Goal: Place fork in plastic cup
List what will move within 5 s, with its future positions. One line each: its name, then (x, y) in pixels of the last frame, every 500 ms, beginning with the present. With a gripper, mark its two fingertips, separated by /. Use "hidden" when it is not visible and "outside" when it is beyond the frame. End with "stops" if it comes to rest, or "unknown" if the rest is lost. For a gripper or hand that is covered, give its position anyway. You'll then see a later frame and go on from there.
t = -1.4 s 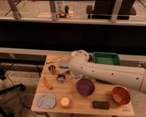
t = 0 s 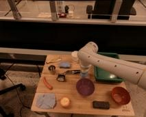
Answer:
metal fork: (78, 72) (80, 71) (81, 71) (82, 70) (83, 70) (83, 69) (83, 70) (83, 70) (83, 70) (83, 69) (84, 68)
robot's right gripper: (82, 70)/(82, 69) (84, 70)/(84, 69) (84, 69)/(84, 68) (86, 69)/(86, 68) (87, 69)/(87, 68) (87, 69)/(87, 68) (87, 69)/(87, 68) (87, 69)/(87, 69) (87, 70)/(87, 69) (86, 68)/(86, 68) (87, 67)/(87, 66)

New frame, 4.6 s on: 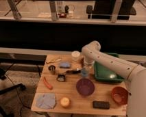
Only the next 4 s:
metal fork: (83, 69) (84, 68) (86, 68) (86, 69) (85, 69) (85, 69) (85, 69) (87, 70) (87, 71)
robot's right gripper: (86, 68)/(86, 67) (88, 67)/(88, 66) (90, 68)/(90, 67) (89, 69)/(89, 68) (89, 69)/(89, 68) (89, 69)/(89, 68) (89, 69)/(89, 68) (91, 71)/(90, 67) (92, 74)/(90, 65)

